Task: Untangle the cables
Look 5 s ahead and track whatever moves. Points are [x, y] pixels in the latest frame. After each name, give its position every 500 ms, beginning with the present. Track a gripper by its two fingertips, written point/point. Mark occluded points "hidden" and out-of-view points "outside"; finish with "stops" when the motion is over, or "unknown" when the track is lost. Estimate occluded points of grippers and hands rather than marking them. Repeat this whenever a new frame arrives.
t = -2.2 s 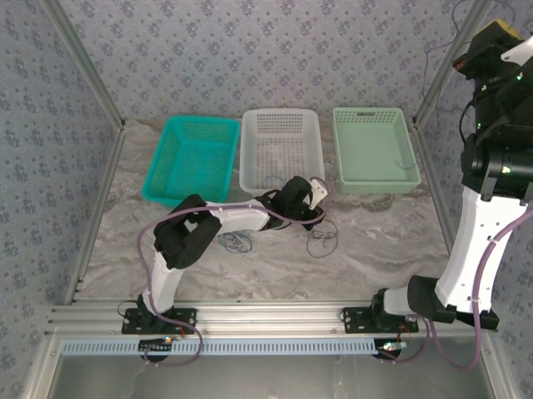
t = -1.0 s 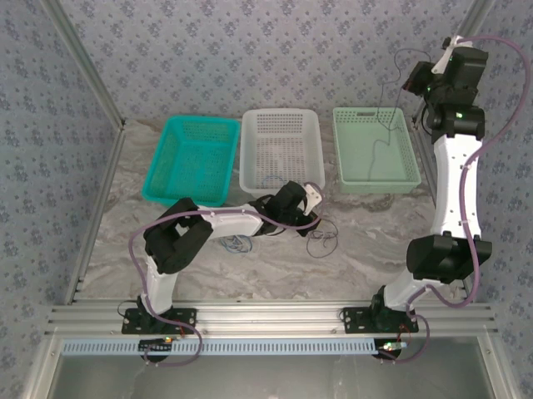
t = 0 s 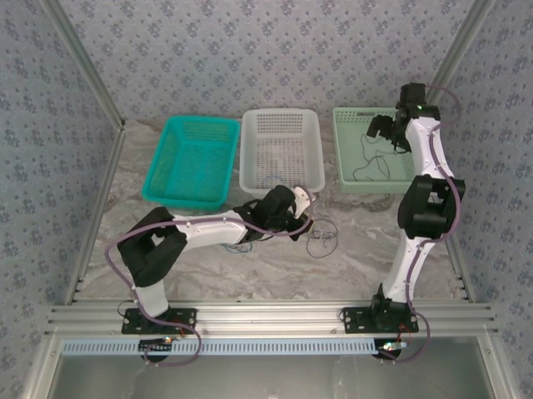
thin white cable: [313, 214] [309, 214] [306, 214] [301, 214] [295, 212] [296, 211] [298, 209] [299, 208] [298, 209] [296, 207] [261, 187]
robot's left gripper: [312, 222]/[312, 222] [310, 218]/[310, 218] [305, 209]/[305, 209] [297, 214]/[297, 214] [291, 213]/[291, 213] [296, 214]/[296, 214] [298, 213]/[298, 213] [297, 210]/[297, 210] [286, 206]/[292, 211] [244, 198]/[268, 210] [201, 203]/[229, 205]
robot's right gripper: [375, 134]/[401, 144] [347, 154]/[373, 161] [324, 208]/[348, 205] [300, 214]/[323, 204] [292, 212]/[310, 201] [297, 230]/[315, 220] [284, 235]/[302, 225] [278, 226]/[289, 222] [286, 222]/[286, 222] [300, 196]/[301, 196] [265, 163]/[265, 163]

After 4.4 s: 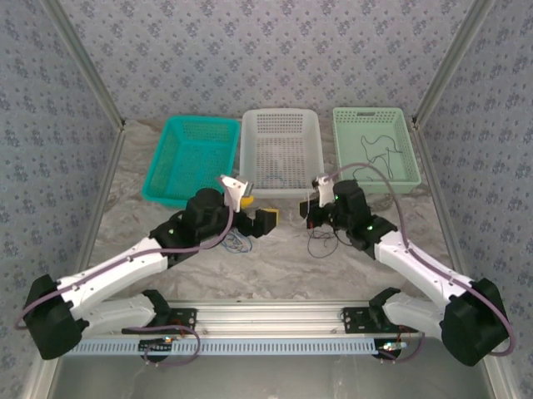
thin white cable: [303, 211] [268, 191] [234, 171] [199, 151] [206, 163] [213, 175] [212, 174] [209, 170] [208, 169] [209, 170] [210, 173]
robot's left gripper: [254, 199]/[277, 212] [207, 201]/[235, 205] [188, 210]/[216, 209] [185, 212]/[214, 210] [183, 212]/[211, 209] [161, 192]/[190, 183] [195, 182]/[207, 178] [197, 186]/[211, 185] [190, 185]/[206, 185] [194, 184]/[204, 185] [198, 179]/[198, 179]
robot's right gripper: [299, 205]/[299, 205] [280, 171]/[281, 171] [224, 143]/[225, 142] [194, 150]/[196, 151] [200, 163]/[218, 166] [203, 174]/[210, 174] [199, 170]/[209, 170] [195, 166]/[205, 166] [194, 167]/[204, 167] [194, 168]/[204, 168] [196, 171]/[206, 172]

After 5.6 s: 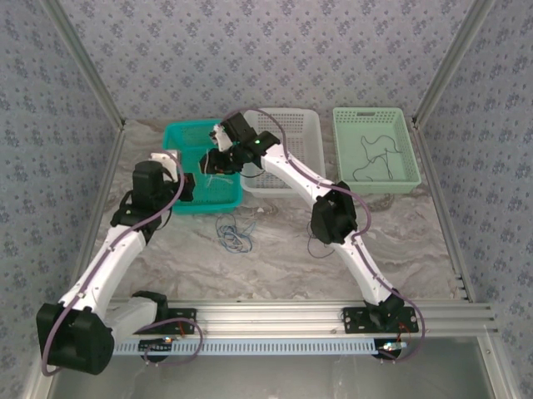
thin white cable: [213, 173] [213, 173] [212, 173] [212, 173] [202, 174] [192, 160] [205, 190] stops
robot's left gripper: [190, 176]/[191, 176] [204, 181]/[216, 184] [198, 179]/[209, 181] [202, 177]/[202, 177] [189, 172]/[189, 172] [188, 160]/[188, 160] [184, 174]/[200, 170] [188, 177]/[214, 174] [196, 190]/[223, 189] [206, 193]/[233, 195] [205, 191]/[232, 194]
robot's right gripper: [202, 171]/[211, 171] [203, 170]/[211, 171] [200, 171]/[211, 172] [200, 172]/[212, 172] [200, 174]/[216, 174] [203, 178]/[220, 178] [229, 177]/[247, 173] [310, 211]/[329, 211] [330, 241]/[348, 244] [331, 246]/[345, 249] [340, 247]/[342, 247]

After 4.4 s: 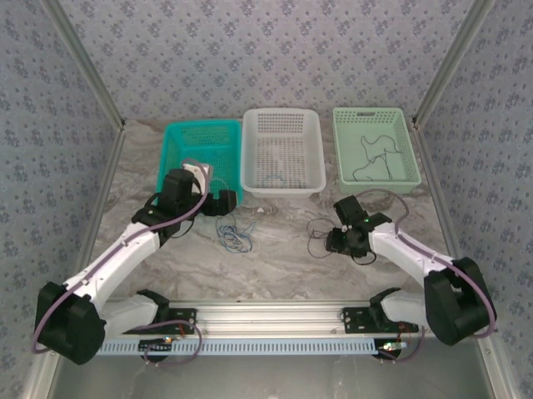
thin black cable: [322, 238] [321, 233] [320, 229] [317, 227] [314, 227] [311, 227] [311, 223] [311, 219] [311, 215] [321, 190] [335, 160]
robot's left gripper: [206, 193]/[232, 195] [206, 192]/[232, 194] [218, 195]/[244, 202] [253, 201]/[274, 213] [280, 207]/[295, 222] [291, 213]/[301, 228] [301, 224]/[304, 232] [300, 223]/[300, 223] [283, 208]/[283, 208] [283, 206]/[283, 206] [275, 205]/[284, 213]
robot's right gripper: [332, 246]/[347, 249] [337, 247]/[343, 248] [334, 230]/[335, 230] [333, 224]/[333, 223] [325, 219]/[326, 219] [325, 217]/[325, 217] [324, 217]/[325, 217] [331, 214]/[331, 214] [339, 215]/[339, 215] [340, 212]/[340, 212] [362, 158]/[363, 158]

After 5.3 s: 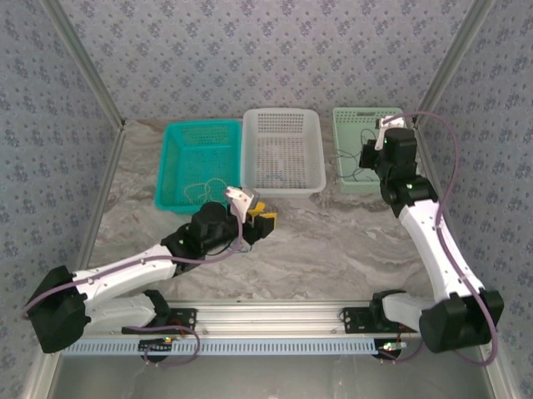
thin black cable: [350, 161] [356, 145] [363, 165] hidden hidden hidden [363, 165] stops
thin black cable: [231, 233] [231, 233] [231, 233] [231, 233] [231, 233] [231, 233] [233, 232] [240, 229] [248, 224] [254, 219] [258, 217]
thin blue cable: [236, 239] [236, 239] [236, 239] [236, 239] [236, 239] [236, 239] [239, 239] [244, 239] [247, 240] [248, 241] [251, 240]
robot's left gripper: [264, 206]/[276, 215] [246, 205]/[261, 214] [219, 210]/[241, 213] [199, 217]/[220, 214] [201, 229]/[220, 226] [206, 229]/[221, 226] [220, 222]/[220, 222] [235, 216]/[235, 216] [248, 212]/[248, 212] [249, 210]/[249, 210] [258, 207]/[258, 207]
robot's right gripper: [374, 142]/[374, 142] [383, 131]/[384, 132] [363, 148]/[385, 151] [326, 158]/[348, 156] [293, 203]/[312, 198] [290, 203]/[309, 199] [296, 205]/[316, 202] [282, 221]/[304, 214] [262, 235]/[282, 224] [256, 232]/[277, 222] [254, 234]/[275, 223]

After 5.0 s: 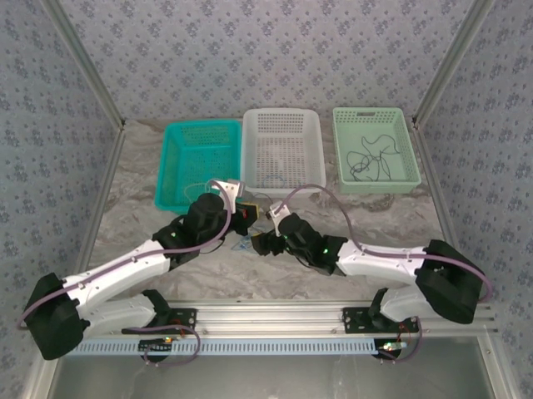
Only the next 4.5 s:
thin black cable: [258, 217] [258, 215] [261, 199] [260, 185] [256, 178] [254, 177] [257, 173] [266, 168] [261, 162] [247, 149]
thin blue cable: [251, 240] [255, 241] [265, 245] [275, 244] [279, 241] [289, 245] [290, 249] [284, 255] [280, 246] [278, 228]
robot's left gripper: [257, 207]/[257, 207] [260, 205]/[260, 205] [255, 183]/[255, 183] [243, 149]/[243, 149] [236, 138]/[236, 138] [207, 123]/[207, 123] [233, 123]/[233, 123] [252, 124]/[252, 124] [253, 124]/[253, 124] [230, 102]/[230, 102]
robot's right gripper: [255, 235]/[275, 223] [253, 226]/[271, 219] [264, 239]/[279, 234] [277, 248]/[293, 244] [285, 249]/[299, 247] [299, 253]/[319, 251] [300, 254]/[324, 248] [289, 245]/[315, 233] [259, 237]/[281, 224] [270, 234]/[284, 226]

